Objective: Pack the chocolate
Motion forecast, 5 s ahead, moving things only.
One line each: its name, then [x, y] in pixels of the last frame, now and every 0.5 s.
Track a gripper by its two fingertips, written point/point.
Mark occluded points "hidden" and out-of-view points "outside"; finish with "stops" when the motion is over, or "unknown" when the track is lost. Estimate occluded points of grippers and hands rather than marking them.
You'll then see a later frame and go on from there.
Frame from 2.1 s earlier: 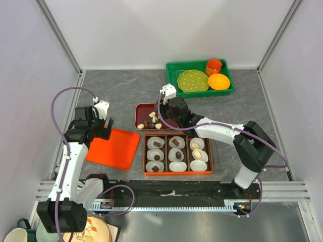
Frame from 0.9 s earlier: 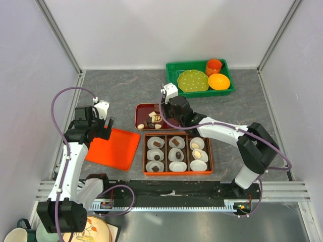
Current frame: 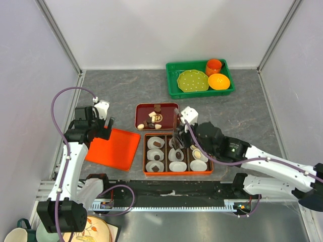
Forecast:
metal tongs: [176, 131] [176, 139] [177, 143] [172, 129] [157, 105] [153, 101] [153, 101] [155, 100] [157, 99] [186, 113] [196, 128]
brown square chocolate: [177, 148] [177, 157] [178, 163] stops
white rectangular chocolate: [153, 119] [153, 119] [153, 119] [153, 119] [153, 119] [154, 119] [154, 119] [156, 118] [157, 117] [186, 134] [195, 150]
robot's right gripper: [174, 133]/[176, 130] [177, 150]/[179, 148] [173, 150]/[178, 145] [168, 130]/[172, 126] [153, 108]/[158, 105] [150, 104]/[155, 101] [150, 105]/[155, 102] [151, 104]/[155, 103] [157, 103]/[159, 102] [184, 112]/[186, 111] [201, 138]/[204, 138]

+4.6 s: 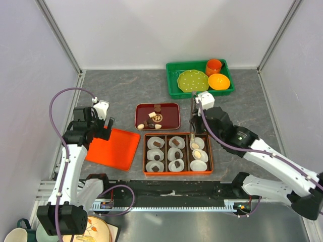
metal tongs: [193, 116] [196, 132] [199, 141] [202, 131] [205, 113] [206, 122] [205, 121] [204, 120] [205, 122] [212, 124] [222, 120]
white rectangular chocolate: [193, 138] [196, 154] [200, 165] stops
robot's left gripper: [92, 126]/[109, 131] [92, 126]/[109, 132] [92, 126]/[109, 132] [92, 126]/[109, 132] [94, 126]/[111, 132] [95, 127]/[111, 134] [95, 128]/[111, 135] [94, 128]/[110, 135] [93, 128]/[110, 135] [93, 128]/[110, 135] [97, 129]/[112, 137]
robot's right gripper: [191, 120]/[193, 119] [201, 141]/[203, 140] [195, 144]/[199, 143] [197, 133]/[206, 130] [218, 103]/[227, 105] [220, 113]/[226, 114] [198, 108]/[206, 107] [195, 115]/[202, 112] [203, 116]/[207, 114] [212, 112]/[215, 111] [219, 113]/[221, 112]

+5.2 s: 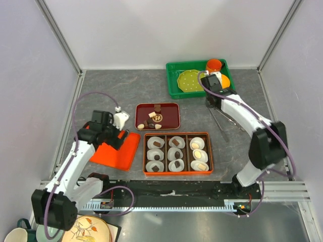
orange box lid: [108, 147] [107, 146] [106, 146] [104, 131] [104, 125] [105, 124] stops
robot's left gripper: [110, 133]/[122, 143] [124, 145]/[133, 156] [131, 150]/[135, 156] [128, 140]/[129, 141] [115, 117]/[129, 126] [84, 130]/[93, 132] [84, 140]/[92, 141] [86, 135]/[93, 135] [87, 131]/[94, 130] [84, 131]/[93, 130] [84, 132]/[92, 130]
robot's right gripper: [214, 104]/[216, 104] [211, 113]/[213, 113] [209, 112]/[211, 112] [203, 111]/[205, 111] [200, 110]/[203, 109] [199, 110]/[201, 109] [198, 110]/[201, 109] [195, 108]/[197, 108] [192, 110]/[195, 110] [193, 111]/[196, 110] [195, 110]/[198, 109]

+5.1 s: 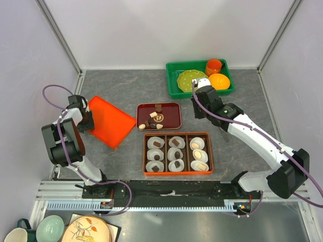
orange box lid: [106, 123] [106, 123] [105, 134] [105, 135] [106, 133] [105, 117] [114, 108] [121, 111] [125, 115] [122, 115] [113, 108]
robot's left gripper: [84, 132]/[92, 130] [86, 131]/[90, 130] [86, 131]/[86, 131] [87, 132]/[87, 132] [87, 128]/[87, 128] [83, 110]/[83, 110] [90, 99]/[90, 99] [98, 99]/[98, 99] [106, 102]/[106, 102] [108, 101]/[108, 101] [95, 95]/[95, 95]
robot's right gripper: [195, 110]/[198, 109] [194, 111]/[197, 110] [195, 111]/[198, 110] [195, 111]/[198, 110] [193, 110]/[196, 110] [178, 108]/[181, 107] [160, 110]/[166, 106] [154, 107]/[159, 102] [166, 80]/[173, 70] [163, 92]/[167, 83] [164, 91]/[169, 95]

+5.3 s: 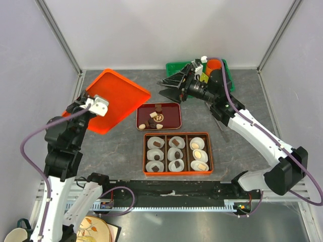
orange box lid: [106, 101] [98, 102] [93, 100] [93, 102] [91, 105] [94, 95] [115, 93] [139, 91] [163, 90] [171, 120] [169, 136]
robot's left gripper: [87, 89]/[87, 89] [91, 86]/[91, 86] [94, 89]/[94, 89] [98, 95]/[98, 95] [99, 99]/[99, 99] [101, 104]/[101, 104] [108, 106]/[109, 107] [107, 104]/[109, 108] [98, 99]/[109, 117] [114, 127]/[122, 144] [117, 131]/[125, 146]
robot's right gripper: [158, 83]/[160, 92] [151, 95]/[152, 105] [146, 97]/[146, 109] [140, 96]/[139, 109] [130, 95]/[129, 105] [129, 89]/[128, 90] [131, 82]/[131, 83] [141, 52]/[141, 53] [178, 72]/[178, 73] [193, 112]/[193, 113] [192, 128]/[192, 129]

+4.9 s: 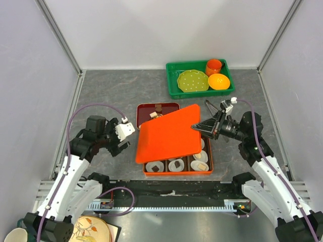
orange box lid: [169, 135] [169, 143] [168, 148] [170, 151] [172, 151] [173, 150] [175, 150] [175, 150] [175, 150] [170, 150] [165, 149]
orange chocolate box with paper cups: [178, 154] [178, 154] [178, 154] [178, 154] [178, 154] [178, 154] [178, 154] [178, 154] [178, 154] [173, 154] [167, 153]
robot's left gripper: [117, 132]/[125, 147] [118, 130]/[126, 144] [118, 135]/[125, 148] [117, 135]/[124, 148] [122, 132]/[128, 145] [127, 133]/[132, 147] [126, 132]/[131, 146] [125, 129]/[131, 142] [126, 129]/[131, 141] [125, 130]/[131, 142] [122, 135]/[127, 147]
robot's right gripper: [192, 127]/[192, 128] [191, 137]/[191, 138] [196, 144]/[197, 145] [200, 148]/[201, 149] [203, 149]/[205, 150] [208, 152]/[210, 153] [208, 134]/[210, 135] [219, 147]/[219, 147] [214, 159]/[214, 159] [207, 158]/[207, 158] [199, 158]/[199, 158]

